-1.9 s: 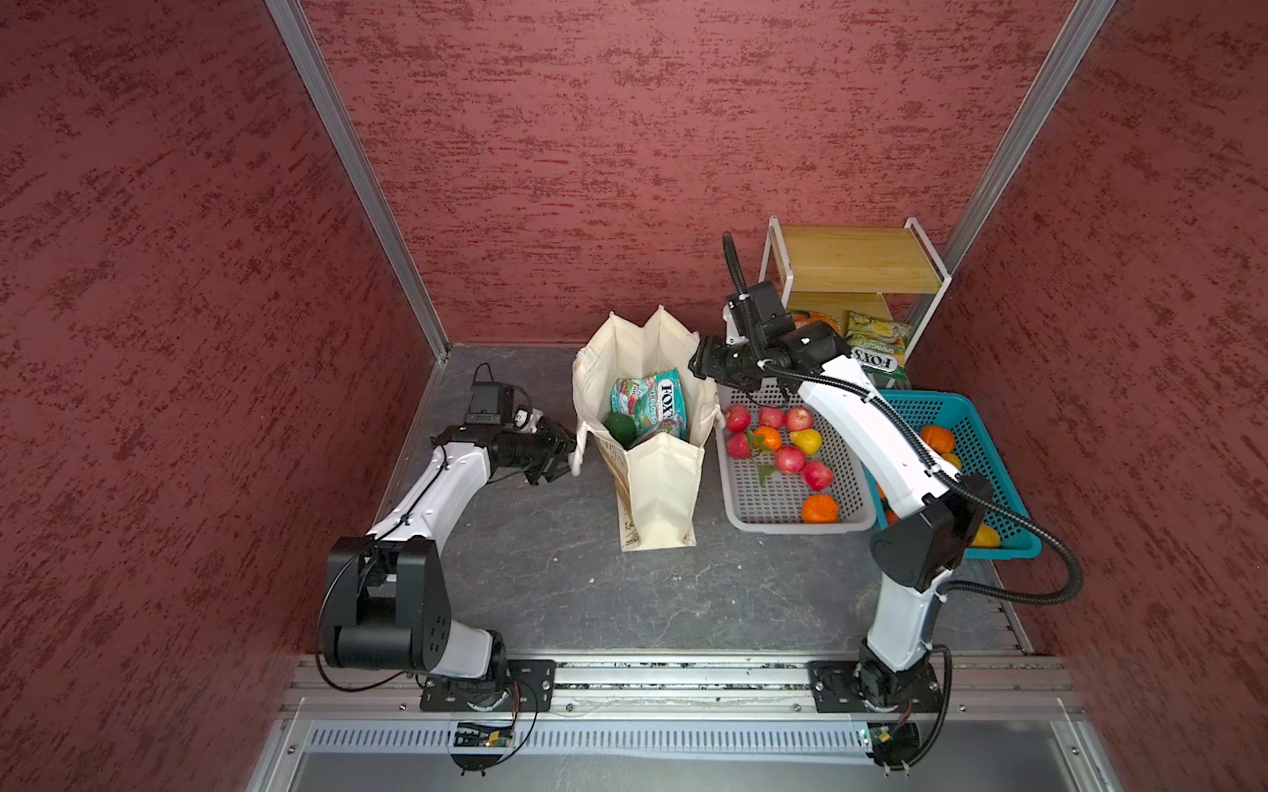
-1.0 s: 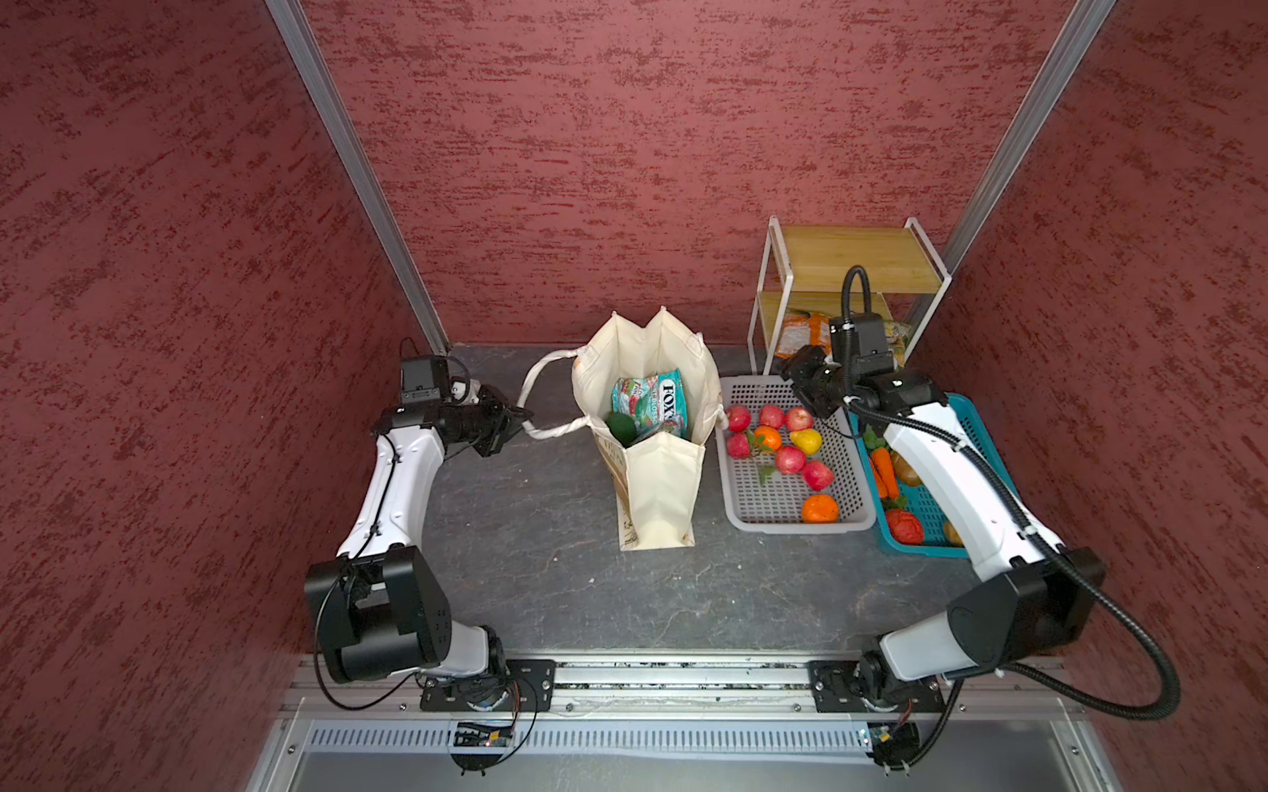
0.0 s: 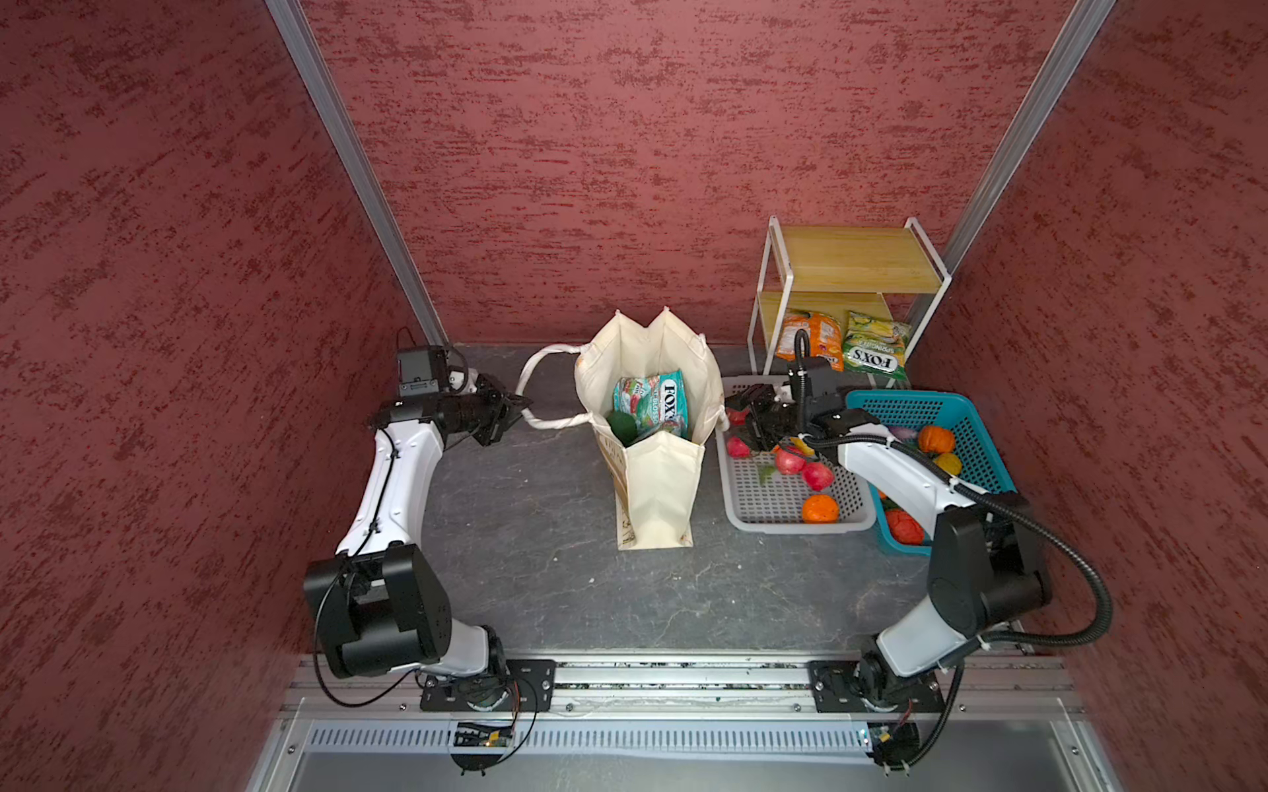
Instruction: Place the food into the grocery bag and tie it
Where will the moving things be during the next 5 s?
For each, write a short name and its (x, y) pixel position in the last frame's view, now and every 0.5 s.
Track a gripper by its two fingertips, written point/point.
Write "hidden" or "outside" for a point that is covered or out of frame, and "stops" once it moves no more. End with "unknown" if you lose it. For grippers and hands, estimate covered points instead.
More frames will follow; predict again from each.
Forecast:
robot's left gripper: (531, 405)/(531, 403) (533, 405)/(533, 403) (532, 404)/(532, 402) (518, 357)/(519, 355) (557, 327)/(558, 325) (574, 327)/(575, 326) (597, 326)/(599, 325) (606, 329)/(608, 327) (614, 337)/(616, 334) (619, 359)/(627, 350) (586, 340)/(596, 326)
robot's right gripper: (719, 403)/(728, 428) (706, 407)/(712, 428) (711, 418)/(712, 421) (752, 353)/(753, 355) (713, 342)/(715, 343) (671, 343)/(673, 344) (612, 356)/(614, 356) (598, 362)/(600, 362) (597, 373)/(598, 372) (599, 340)/(601, 340) (607, 331)/(609, 331)

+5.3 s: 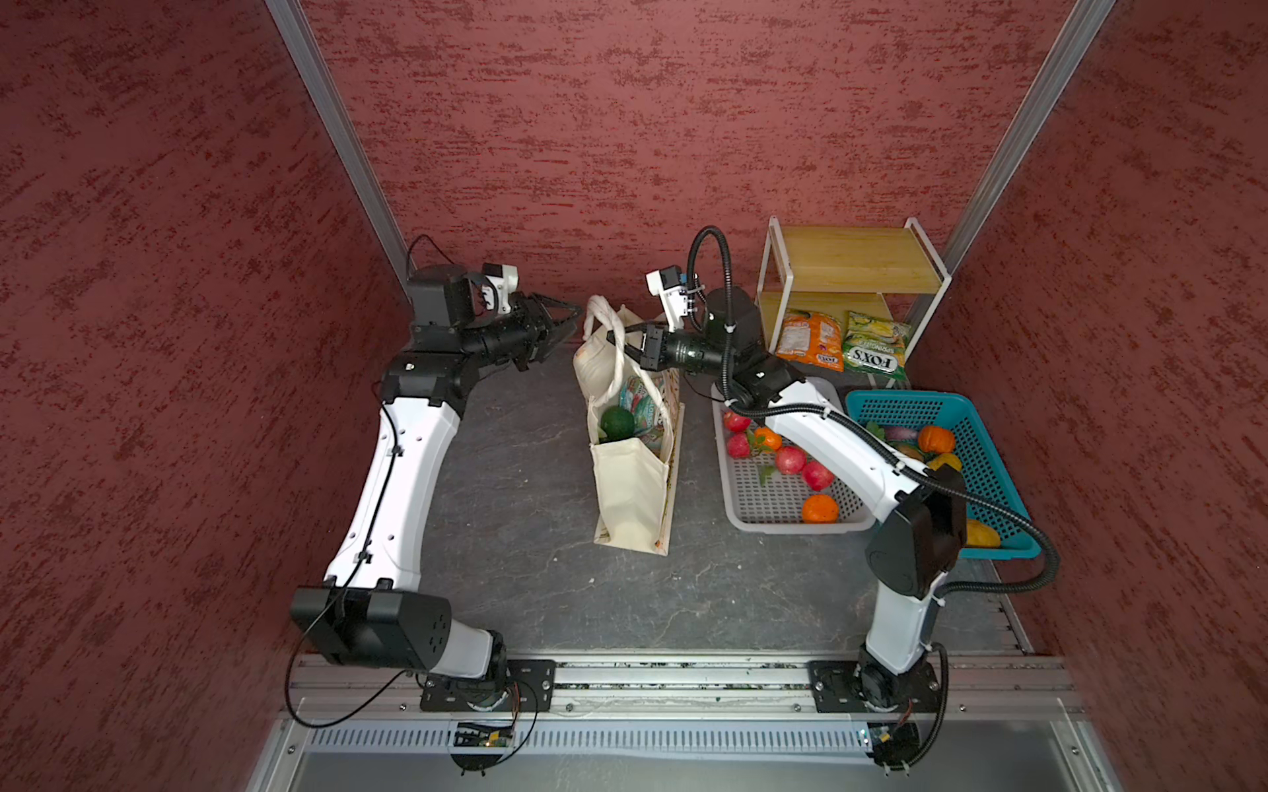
robot's left gripper: (575, 324)/(582, 310) (601, 330)/(606, 317) (600, 346)/(607, 333) (609, 342)/(614, 332) (620, 337)/(621, 335) (626, 329)/(627, 327) (637, 314)/(637, 313) (640, 313)/(640, 311) (640, 321)/(641, 319) (639, 331)/(639, 329) (632, 326)/(633, 325)
robot's right gripper: (610, 334)/(612, 334) (612, 344)/(613, 344) (604, 360)/(605, 359) (601, 363)/(603, 363) (604, 361)/(606, 360) (668, 328)/(679, 323) (652, 367)/(655, 366) (619, 379)/(624, 370) (616, 382)/(621, 366) (615, 378)/(620, 362) (612, 368)/(615, 359)

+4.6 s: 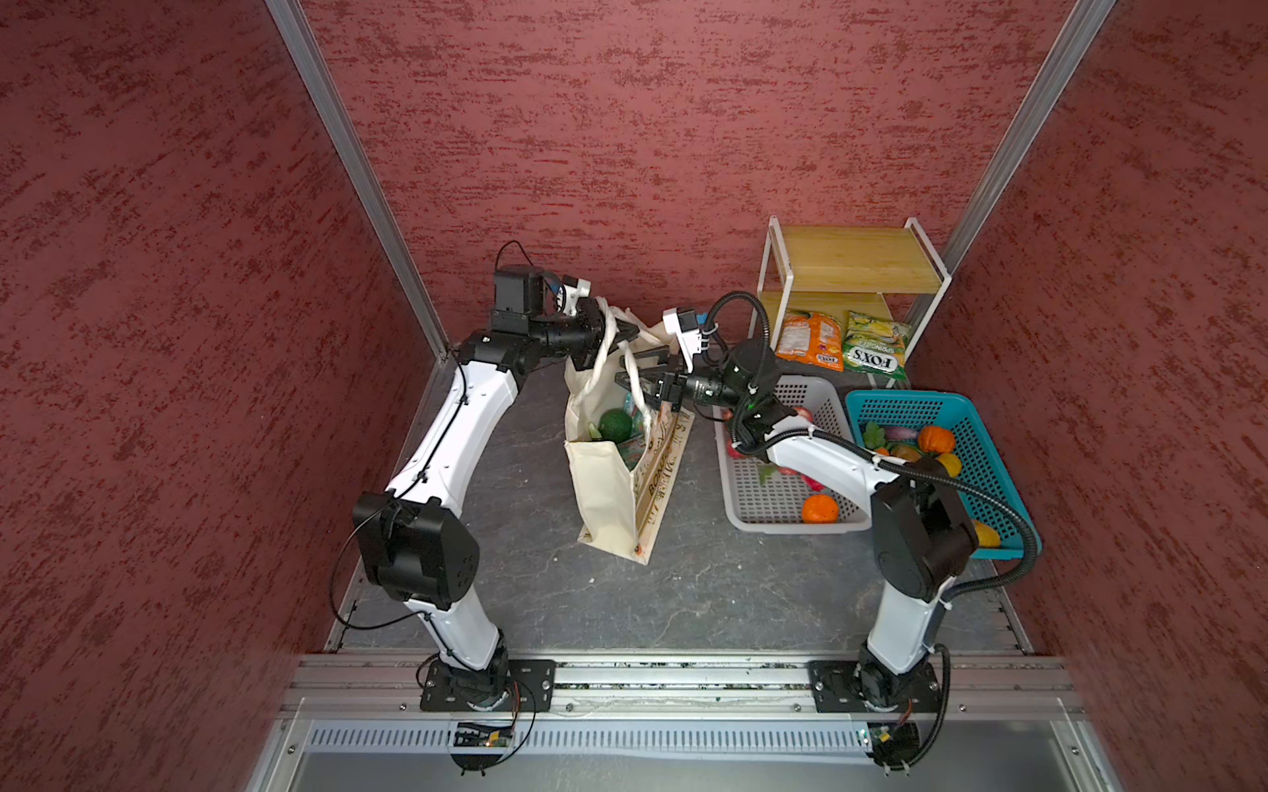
robot's left gripper: (638, 333)/(638, 331) (631, 326)/(632, 325) (628, 332)/(630, 331) (625, 342)/(627, 341) (626, 345)/(627, 344) (628, 348)/(629, 347) (630, 352)/(631, 351) (623, 347)/(625, 346) (614, 347)/(615, 346) (610, 351)/(612, 350) (597, 357)/(598, 355)
robot's right gripper: (615, 375)/(620, 360) (610, 365)/(613, 358) (607, 354)/(609, 351) (614, 364)/(615, 356) (611, 370)/(612, 360) (615, 377)/(616, 367) (617, 383)/(618, 375) (609, 377)/(610, 375) (604, 376)/(604, 376) (612, 382)/(613, 382) (620, 394)/(621, 393)

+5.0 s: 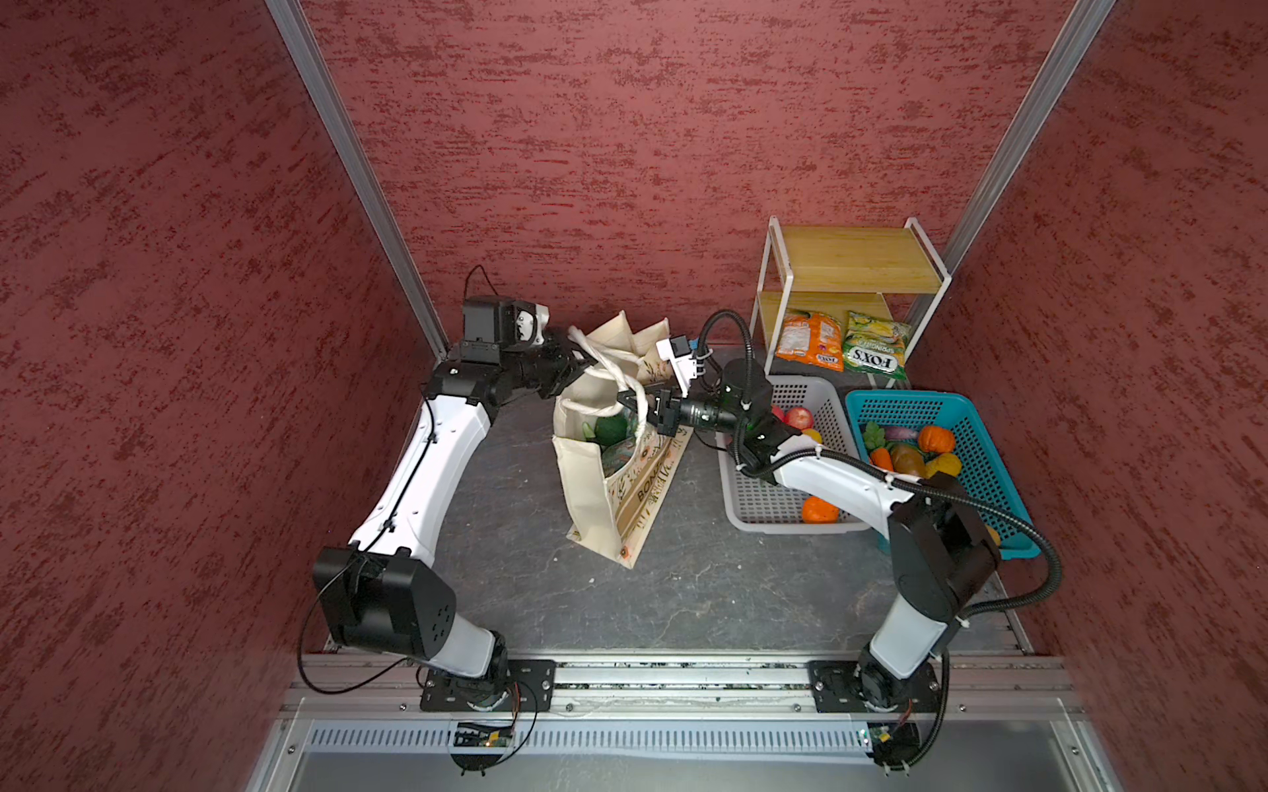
robot's left gripper: (597, 357)/(598, 355) (591, 368)/(592, 366) (565, 386)/(566, 385) (534, 394)/(535, 392) (549, 384)/(550, 382) (555, 380)/(556, 379) (555, 378)/(557, 377) (557, 378)/(558, 377) (559, 376)/(561, 375) (562, 374)/(563, 373) (583, 377)/(584, 376)
robot's right gripper: (620, 394)/(621, 393) (631, 390)/(632, 389) (659, 378)/(660, 377) (690, 381)/(691, 380) (690, 375)/(705, 366) (680, 390)/(700, 365) (687, 390)/(704, 358) (681, 392)/(688, 358) (665, 393)/(668, 366) (661, 390)/(661, 387) (665, 386)/(665, 383)

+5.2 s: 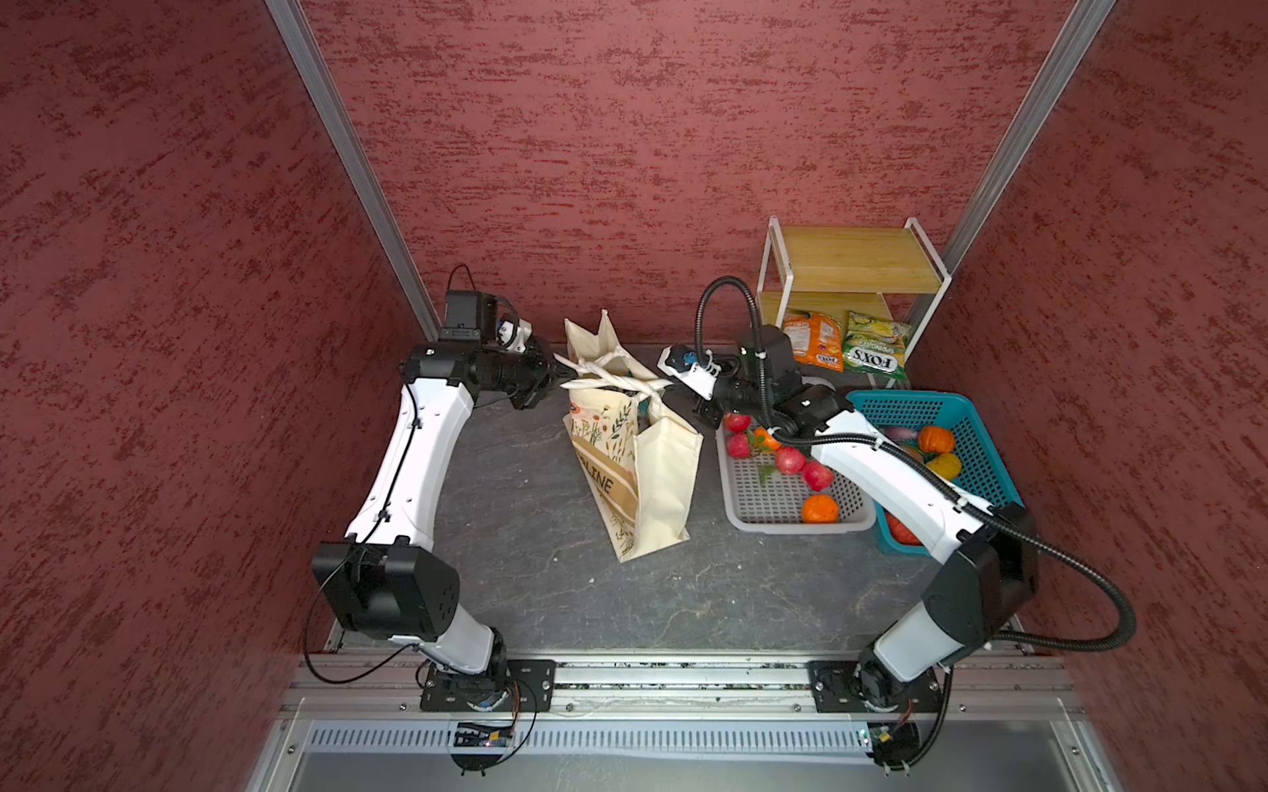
robot's left gripper: (573, 376)/(574, 375) (557, 384)/(558, 383) (541, 396)/(541, 395) (542, 392)/(543, 390) (574, 361)/(575, 359) (548, 379)/(548, 377) (534, 391)/(535, 389) (569, 358)/(570, 354) (560, 359)/(571, 338) (539, 398)/(568, 365) (457, 407)/(503, 373)
robot's right gripper: (669, 386)/(671, 383) (680, 386)/(682, 384) (690, 382)/(692, 380) (696, 377)/(698, 375) (699, 357)/(701, 355) (694, 362)/(697, 361) (687, 370)/(690, 369) (697, 354)/(699, 352) (688, 358)/(704, 342) (694, 371)/(725, 338) (744, 373)/(786, 348)

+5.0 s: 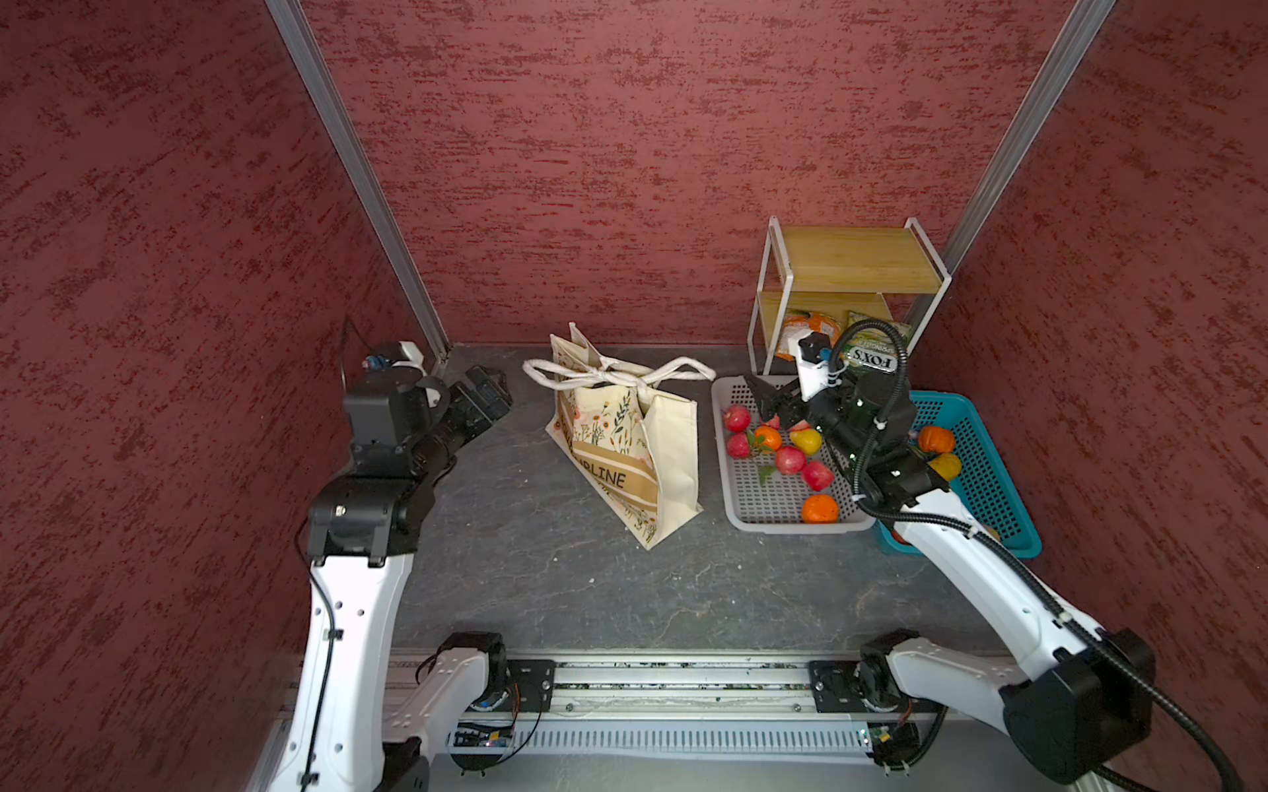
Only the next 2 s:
robot's left gripper: (457, 407)/(503, 373) (408, 448)/(461, 416) (426, 484)/(471, 453) (439, 473)/(485, 450) (477, 453)/(522, 440)
robot's right gripper: (744, 373)/(786, 348) (837, 401)/(882, 409) (845, 438)/(892, 451) stops

